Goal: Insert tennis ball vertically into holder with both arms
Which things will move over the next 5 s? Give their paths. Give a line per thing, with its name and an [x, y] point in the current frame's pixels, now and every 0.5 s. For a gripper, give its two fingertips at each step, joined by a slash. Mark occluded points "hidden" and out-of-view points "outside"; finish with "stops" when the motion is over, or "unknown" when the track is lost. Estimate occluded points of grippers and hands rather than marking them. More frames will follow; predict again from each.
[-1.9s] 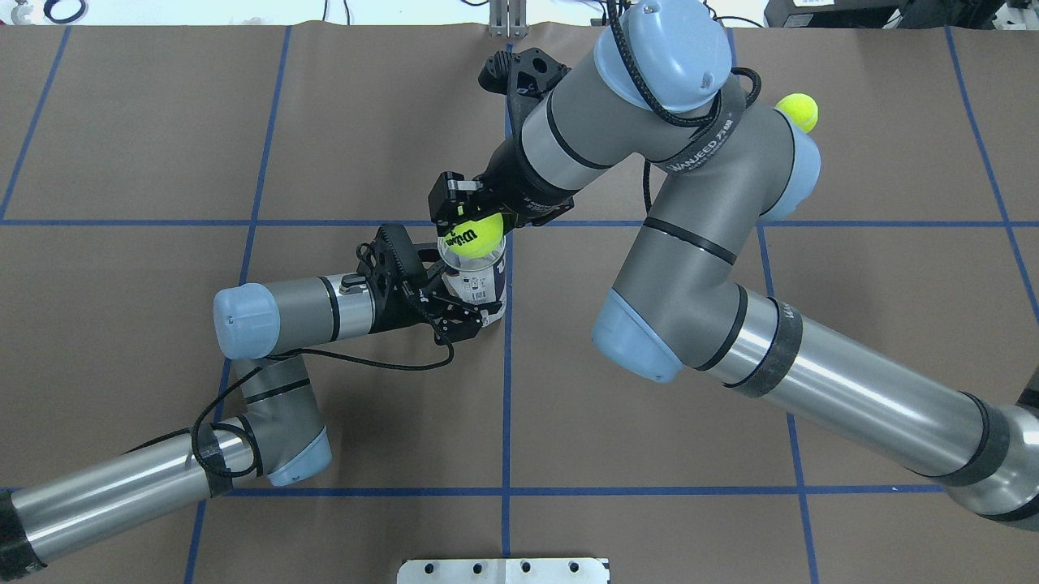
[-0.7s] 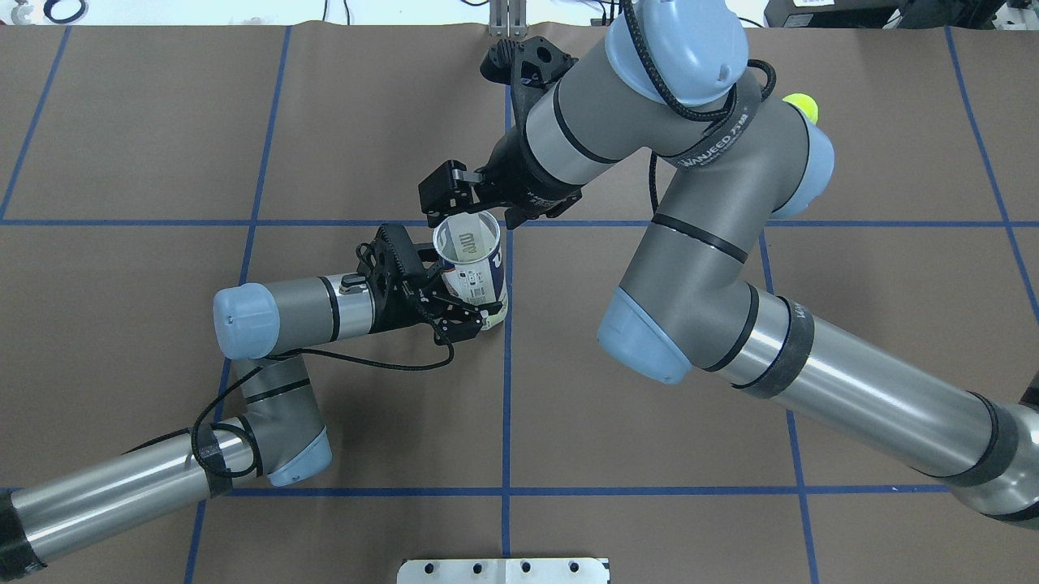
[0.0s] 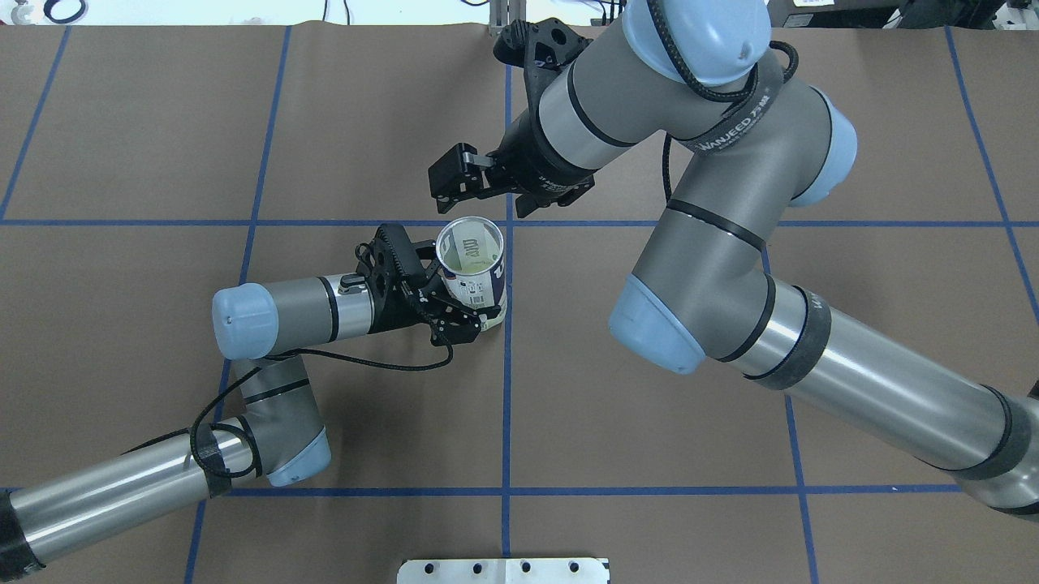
yellow tennis ball: hidden [795, 115] [795, 115] [795, 115] [795, 115] [795, 115] [795, 115] [793, 105] [763, 83] [711, 51] [649, 58]
robot's right gripper: [444, 205]/[516, 209] [528, 146]/[596, 156] [669, 74]/[731, 78] [753, 60]/[813, 60] [775, 82]/[829, 76] [778, 103]/[830, 94] [771, 120]/[823, 109] [774, 125]/[814, 116] [760, 70]/[797, 61] [699, 34]/[741, 28] [618, 65]/[663, 66]

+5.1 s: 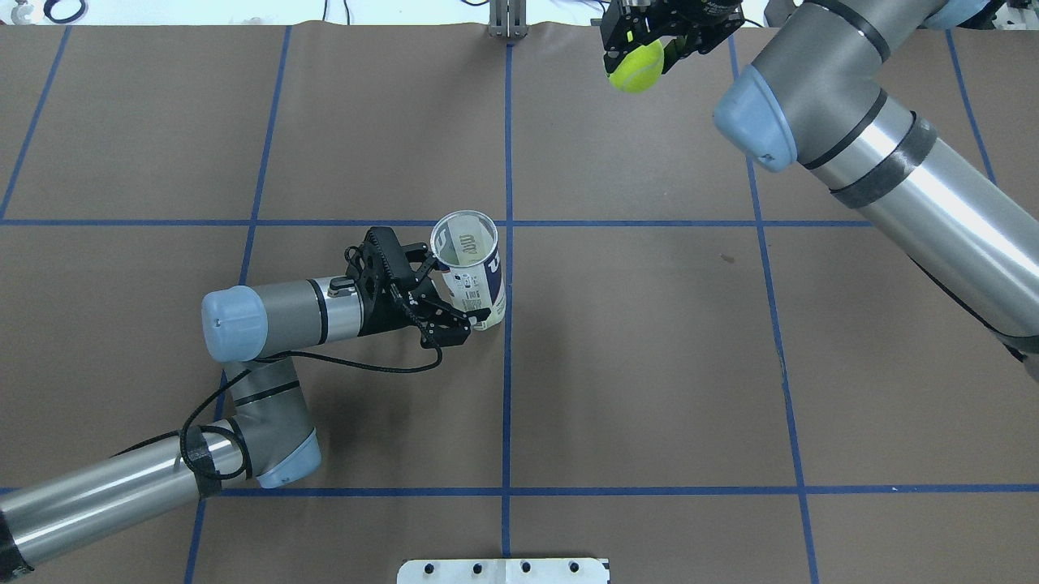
yellow tennis ball: [635, 65] [617, 80] [585, 96] [525, 129] [481, 177] [475, 203] [468, 228] [472, 256] [476, 270] stops
robot's left gripper: [462, 263]/[488, 312] [465, 264]/[491, 313] [465, 265]/[491, 314] [464, 265]/[490, 315] [464, 265]/[490, 314] [465, 266]/[491, 315] [464, 265]/[490, 315] [464, 266]/[490, 315] [458, 267]/[484, 316] [431, 271]/[456, 321] [354, 246]/[376, 300]
robot's right gripper: [609, 69]/[655, 70] [590, 82]/[637, 83] [564, 94]/[613, 97] [487, 133]/[539, 138] [449, 178]/[503, 181] [437, 213]/[491, 215] [436, 223]/[490, 224] [430, 222]/[508, 225] [430, 222]/[511, 224] [438, 224]/[518, 226] [518, 186]/[594, 195]

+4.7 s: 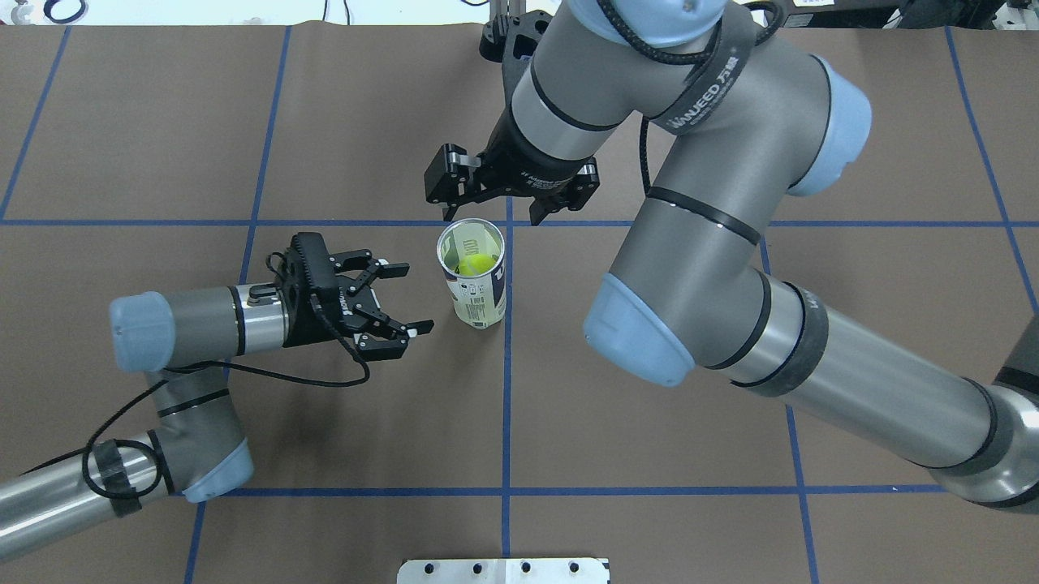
robot's left gripper: [410, 270]/[433, 323] [312, 216]/[335, 268] [206, 144]/[242, 185] [142, 120]/[190, 150] [91, 146]/[138, 169] outside outside outside outside outside outside
robot's right gripper: [450, 216]/[530, 219] [582, 169]/[654, 181] [774, 152]/[839, 155] [949, 159]/[1013, 150] outside outside outside outside outside outside outside

